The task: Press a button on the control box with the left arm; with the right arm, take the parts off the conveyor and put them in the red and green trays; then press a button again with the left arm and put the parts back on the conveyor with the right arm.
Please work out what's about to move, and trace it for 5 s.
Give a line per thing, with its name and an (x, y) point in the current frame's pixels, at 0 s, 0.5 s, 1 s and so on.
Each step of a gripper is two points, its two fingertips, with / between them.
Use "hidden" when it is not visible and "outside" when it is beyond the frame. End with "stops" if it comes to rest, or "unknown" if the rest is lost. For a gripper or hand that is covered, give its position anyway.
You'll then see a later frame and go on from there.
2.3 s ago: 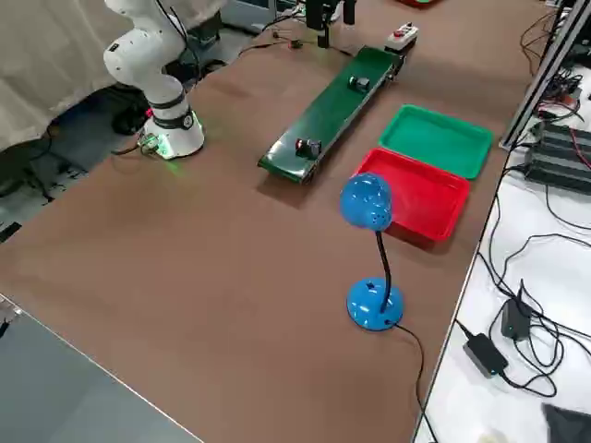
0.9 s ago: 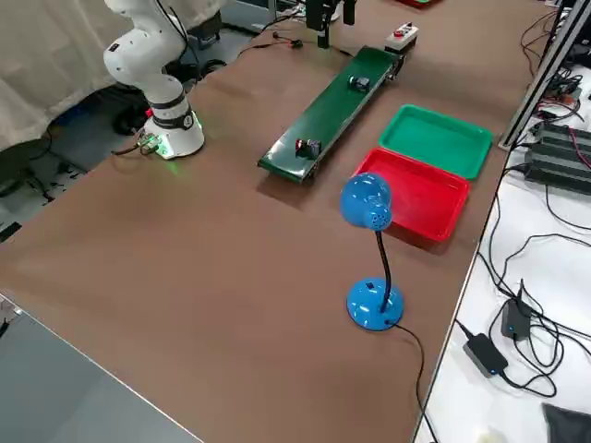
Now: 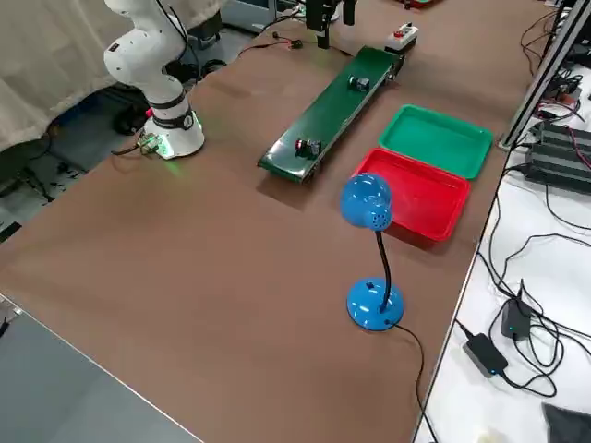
robot's left gripper: (409, 7)/(409, 7) (406, 19)/(406, 19) (404, 23)/(404, 23) (403, 27)/(403, 27) (402, 28)/(402, 28) (402, 29)/(403, 29) (404, 29)/(404, 29) (424, 5)/(427, 3) outside outside outside
robot's right gripper: (325, 47)/(348, 26) (325, 47)/(348, 26) (325, 47)/(348, 26) (325, 47)/(348, 26) (325, 47)/(348, 26) (325, 47)/(348, 26) (325, 47)/(348, 26) (325, 49)/(347, 27) (337, 82)/(350, 61) (325, 130)/(338, 111) (314, 144)/(325, 126)

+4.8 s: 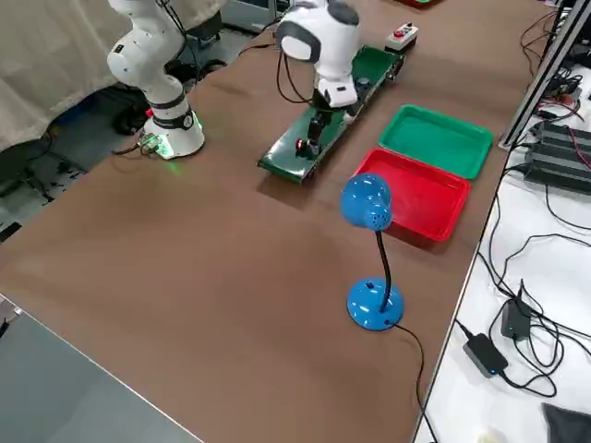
black push-button part with red cap: (307, 148) (307, 148) (307, 148) (307, 148) (333, 144) (357, 145) (374, 167) (392, 189) stops
robot's right gripper: (315, 143)/(327, 124) (316, 146)/(327, 127) (312, 155)/(322, 136) (313, 153)/(320, 141) (319, 150)/(323, 144) (369, 152)/(372, 145) (392, 189)/(395, 182) (397, 194)/(400, 187) (403, 194)/(411, 174) (405, 130)/(412, 110) (374, 80)/(383, 64)

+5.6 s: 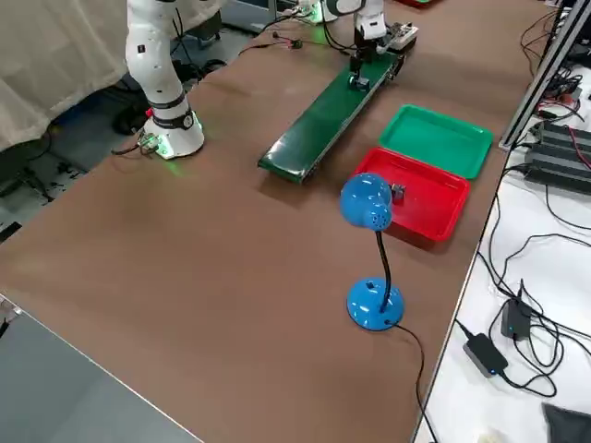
black push-button part with green cap: (358, 84) (358, 84) (359, 84) (360, 81) (373, 88) (395, 100) (417, 113) (420, 121) (422, 129) (422, 135) (420, 139)
robot's right gripper: (357, 78)/(368, 64) (353, 88)/(363, 75) (356, 87)/(364, 77) (356, 89)/(363, 81) (367, 85)/(372, 79) (394, 101)/(400, 94) (419, 118)/(425, 111) (424, 130)/(430, 122) (425, 137)/(430, 129) (422, 142)/(426, 134) (421, 144)/(426, 135)

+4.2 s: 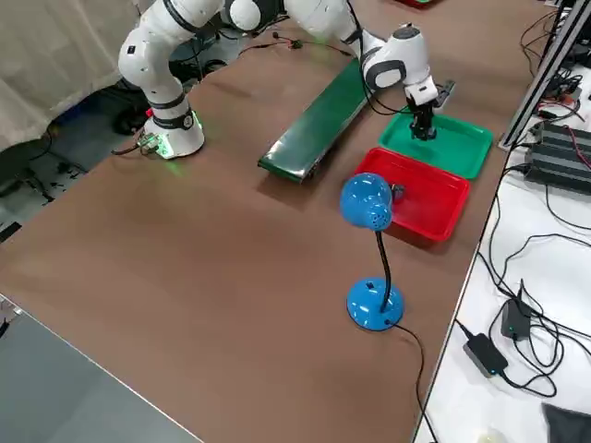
robot's right gripper: (424, 138)/(429, 131) (422, 142)/(426, 135) (419, 147)/(428, 133) (419, 142)/(430, 126) (415, 117)/(427, 102) (398, 89)/(411, 72) (360, 41)/(382, 22) (332, 31)/(354, 10) (327, 34)/(350, 12) (325, 39)/(348, 16) (326, 38)/(348, 16)

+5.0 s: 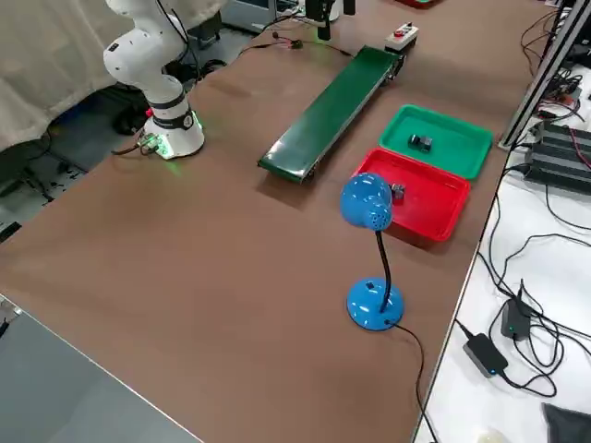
robot's left gripper: outside outside (416, 17)/(416, 17) (410, 22)/(410, 22) (406, 25)/(406, 25) (405, 26)/(405, 26) (415, 17)/(416, 16) outside outside outside outside
robot's right gripper: (326, 38)/(348, 16) (325, 40)/(348, 17) (325, 40)/(348, 17) (325, 40)/(348, 17) (325, 40)/(348, 17) (325, 40)/(348, 17) (325, 40)/(348, 17) (325, 42)/(347, 19) (347, 58)/(365, 35) (395, 123)/(406, 100) (395, 182)/(406, 160)

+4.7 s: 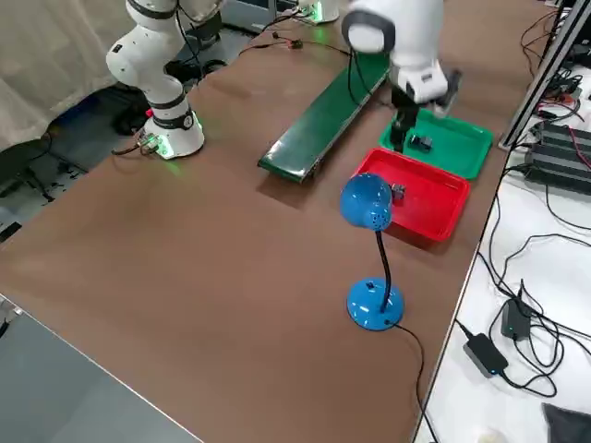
black push-button part with red cap: (392, 191) (392, 191) (392, 191) (392, 191) (392, 191) (391, 184) (388, 168) (379, 152) (347, 143) (321, 135) (316, 135)
robot's right gripper: (399, 150)/(410, 127) (398, 188)/(408, 166) (402, 193)/(412, 173) (396, 203)/(404, 184) (393, 200)/(398, 187) (391, 193)/(394, 187) (391, 187)/(394, 180) (379, 150)/(383, 143) (345, 142)/(349, 135) (318, 141)/(322, 134) (310, 136)/(313, 130)

